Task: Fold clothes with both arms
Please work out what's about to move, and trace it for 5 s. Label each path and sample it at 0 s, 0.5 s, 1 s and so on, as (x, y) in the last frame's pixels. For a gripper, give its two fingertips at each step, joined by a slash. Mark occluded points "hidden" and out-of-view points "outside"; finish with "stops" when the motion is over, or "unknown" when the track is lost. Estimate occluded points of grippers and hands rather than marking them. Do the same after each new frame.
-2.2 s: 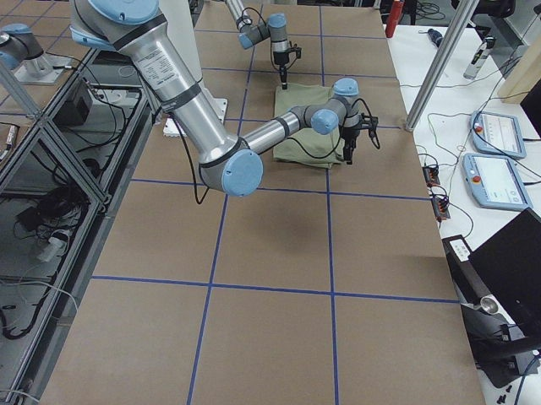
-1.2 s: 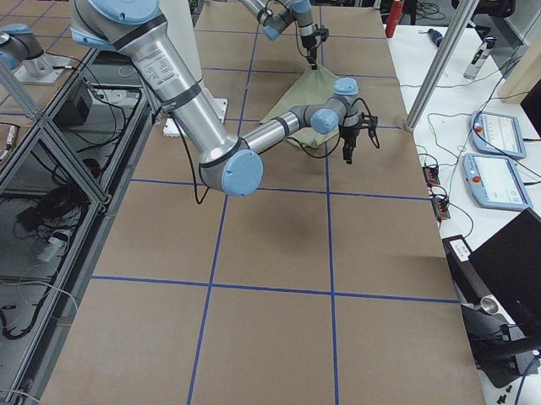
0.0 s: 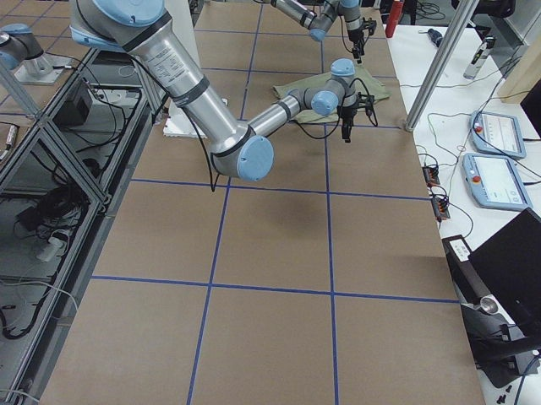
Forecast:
olive green shirt: (335, 95) (335, 95) (335, 95) (336, 95) (336, 95) (336, 95) (336, 95) (336, 95) (336, 95) (329, 106) (321, 116)
robot's right gripper: (351, 127)/(348, 142) (346, 112)/(343, 126) (340, 111)/(338, 123) (338, 111)/(336, 123) (337, 113)/(336, 124) (337, 115)/(336, 123) (336, 117)/(335, 124) (335, 119)/(335, 120) (337, 117)/(337, 118) (324, 130)/(324, 131) (295, 131)/(295, 132)

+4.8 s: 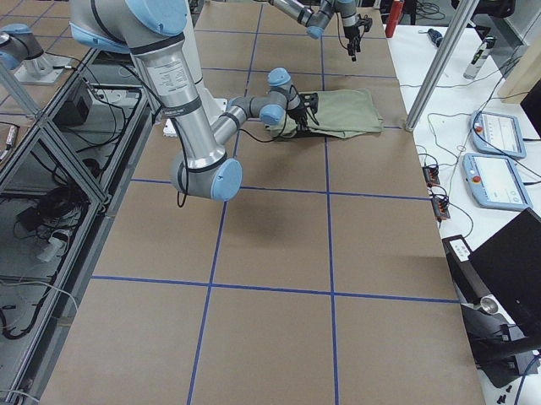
olive green shirt: (325, 113) (317, 118) stops
robot's right gripper: (308, 131)/(308, 132) (291, 133)/(291, 134) (300, 134)/(299, 140) (309, 117)/(308, 130) (301, 120)/(301, 129) (294, 127)/(295, 136) (292, 134)/(294, 141) (288, 149)/(292, 155) (294, 148)/(298, 156) (317, 132)/(320, 143) (325, 133)/(329, 143)

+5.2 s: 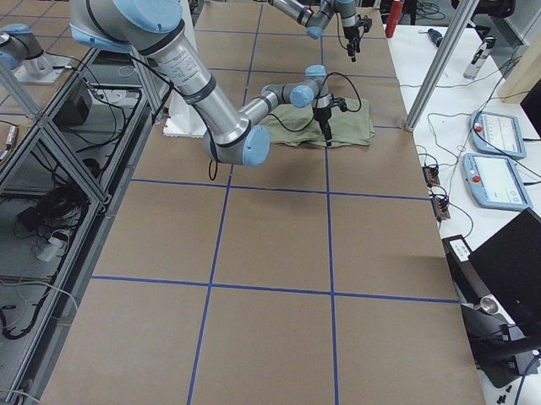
robot's left gripper: (358, 55)/(354, 64) (358, 55)/(354, 63) (355, 58)/(351, 65) (328, 64)/(326, 68) (290, 68)/(290, 69) (273, 81)/(276, 82) (271, 91)/(275, 91) (268, 94)/(272, 94) (266, 96)/(269, 96) stops
robot's right gripper: (325, 138)/(329, 147) (334, 153)/(341, 159) (339, 149)/(346, 159) (321, 130)/(320, 146) (287, 110)/(281, 127) (273, 112)/(265, 130) (271, 115)/(264, 133) stops

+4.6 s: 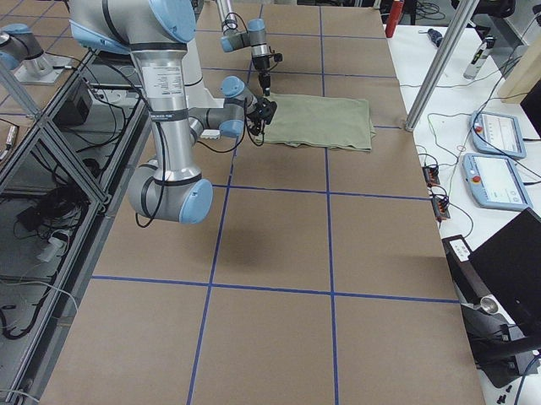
olive green shirt: (314, 121) (314, 121) (314, 121) (314, 121) (314, 121) (314, 121) (312, 121) (309, 120) (306, 118) (289, 117) (289, 120)
robot's left gripper: (266, 97)/(268, 98) (267, 97)/(267, 97) (267, 97)/(267, 97) (266, 96)/(267, 96) (266, 96)/(266, 96) (266, 96)/(266, 96) (266, 96)/(266, 96) (266, 96)/(266, 96) (258, 85)/(258, 85) (245, 63)/(245, 63) (274, 80)/(274, 80)
robot's right gripper: (271, 116)/(263, 134) (272, 116)/(261, 132) (271, 118)/(258, 131) (271, 120)/(258, 133) (272, 122)/(259, 135) (272, 123)/(260, 135) (270, 126)/(263, 132) (269, 125)/(265, 128) (262, 112)/(262, 113) (247, 93)/(246, 94) (267, 103)/(267, 104)

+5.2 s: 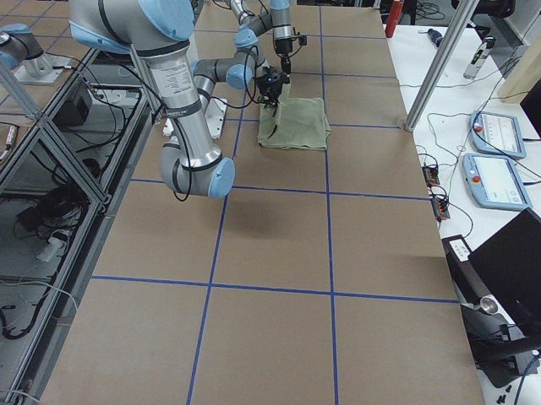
olive green shirt: (291, 121) (295, 121) (299, 121) (302, 121) stops
robot's left gripper: (287, 85)/(287, 85) (310, 90)/(310, 90) (317, 93)/(317, 93) (318, 93)/(319, 94) (325, 77)/(324, 83) (326, 74)/(325, 79) (326, 74)/(325, 79) (326, 74)/(325, 79) (319, 82)/(318, 88) (311, 92)/(310, 100) (316, 97)/(316, 107)
robot's right gripper: (278, 106)/(277, 107) (302, 115)/(301, 116) (315, 123)/(314, 124) (323, 122)/(317, 128) (323, 107)/(312, 121) (299, 114)/(294, 127) (315, 128)/(311, 140) (351, 145)/(347, 155) (362, 143)/(361, 155) stops

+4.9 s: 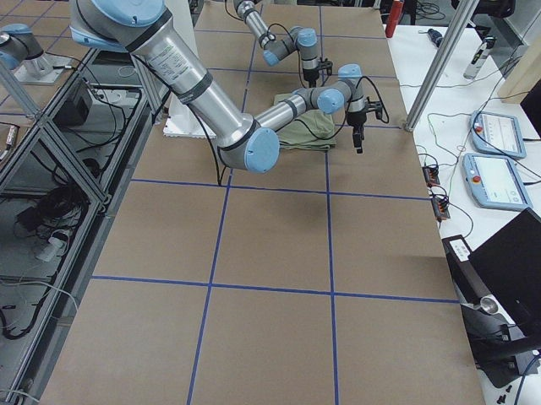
robot's left gripper: (314, 96)/(314, 105) (325, 93)/(326, 103) (342, 76)/(343, 86) (352, 43)/(349, 52) outside/(345, 10) outside outside outside stops
robot's right gripper: (361, 141)/(360, 153) (361, 141)/(360, 153) (358, 142)/(357, 155) (364, 158)/(367, 175) (354, 184)/(363, 206) (308, 230)/(314, 258) (287, 245)/(289, 274) (282, 247)/(283, 275) stops

